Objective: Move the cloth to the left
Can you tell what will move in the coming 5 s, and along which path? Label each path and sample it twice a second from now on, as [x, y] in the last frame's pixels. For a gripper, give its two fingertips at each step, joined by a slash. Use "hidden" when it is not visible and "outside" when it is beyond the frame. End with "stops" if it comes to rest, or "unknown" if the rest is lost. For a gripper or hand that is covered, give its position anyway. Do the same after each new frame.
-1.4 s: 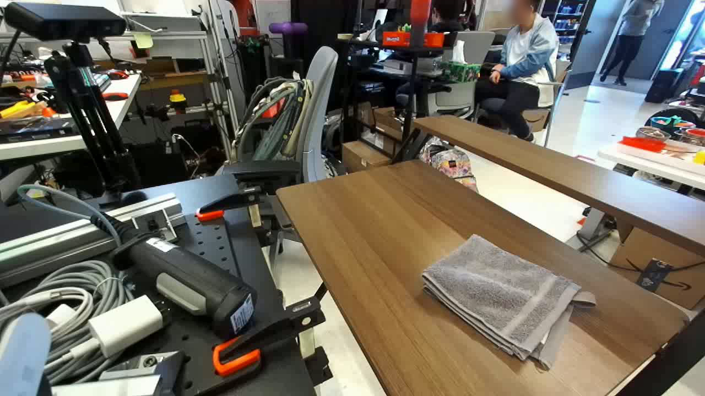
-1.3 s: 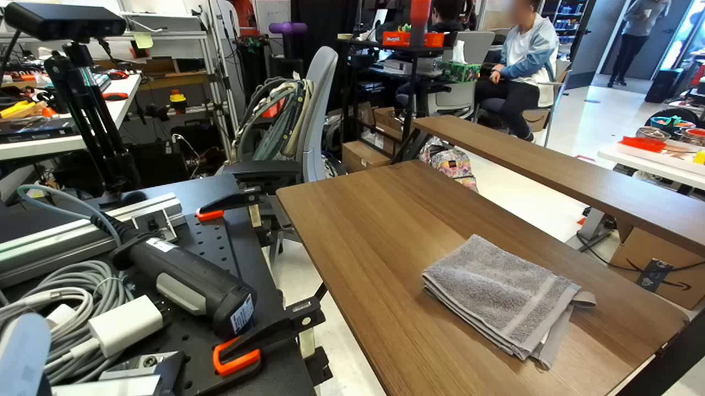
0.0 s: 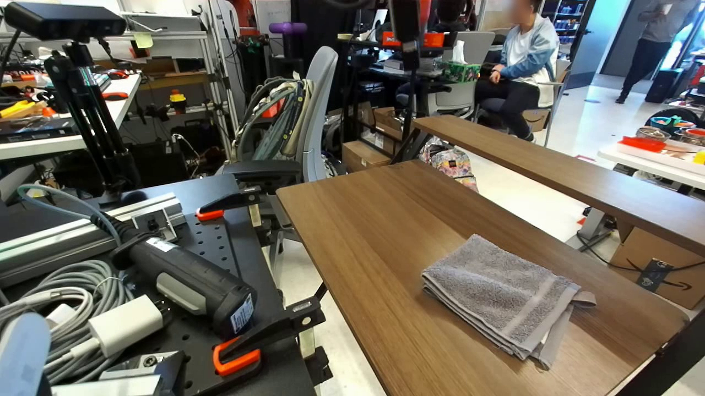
folded gray towel: [506, 295] [506, 295] [506, 295] [506, 295] [506, 295] [506, 295] [502, 292] [485, 278] [449, 252] [414, 227] [392, 213]
gripper: [414, 68]/[412, 51] [475, 151]/[472, 125] [522, 214]/[513, 183] [521, 223]/[511, 192] [513, 251]/[502, 219] [512, 285]/[499, 249] [511, 308]/[498, 270] [493, 288]/[475, 254] [453, 272]/[438, 244] [423, 244]/[408, 222] [400, 227]/[388, 209]

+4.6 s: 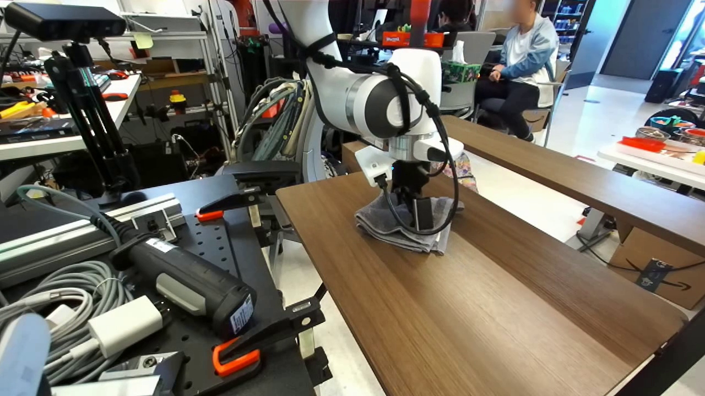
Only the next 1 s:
folded gray towel: [408, 222] [389, 211] [371, 210]
gripper: [416, 238]/[402, 218] [398, 225]/[386, 207] [380, 213]/[367, 197]

